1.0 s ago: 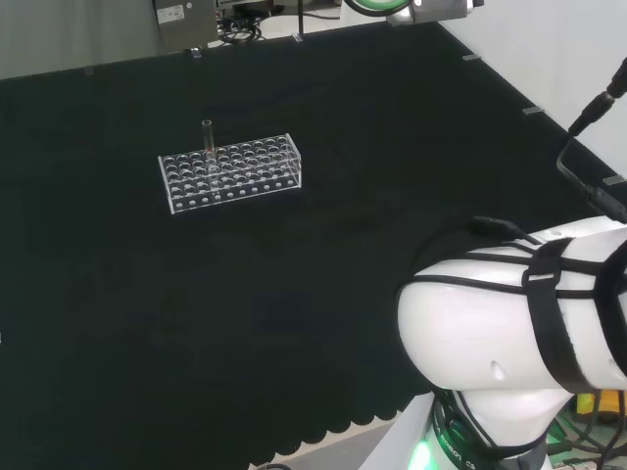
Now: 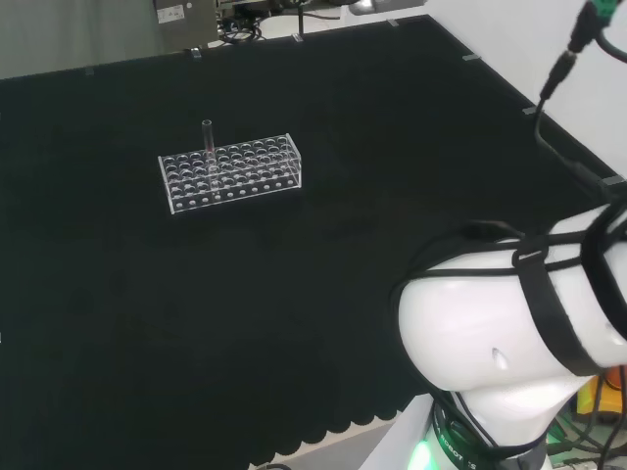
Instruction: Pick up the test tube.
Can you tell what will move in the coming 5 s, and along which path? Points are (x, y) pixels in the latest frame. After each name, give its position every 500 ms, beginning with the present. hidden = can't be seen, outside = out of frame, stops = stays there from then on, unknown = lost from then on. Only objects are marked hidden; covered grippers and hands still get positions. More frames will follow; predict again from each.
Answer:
robot's hand: outside outside (224, 11) (214, 44) (208, 78) (202, 103) (204, 123) (207, 132) (214, 135) (209, 137) (204, 142)

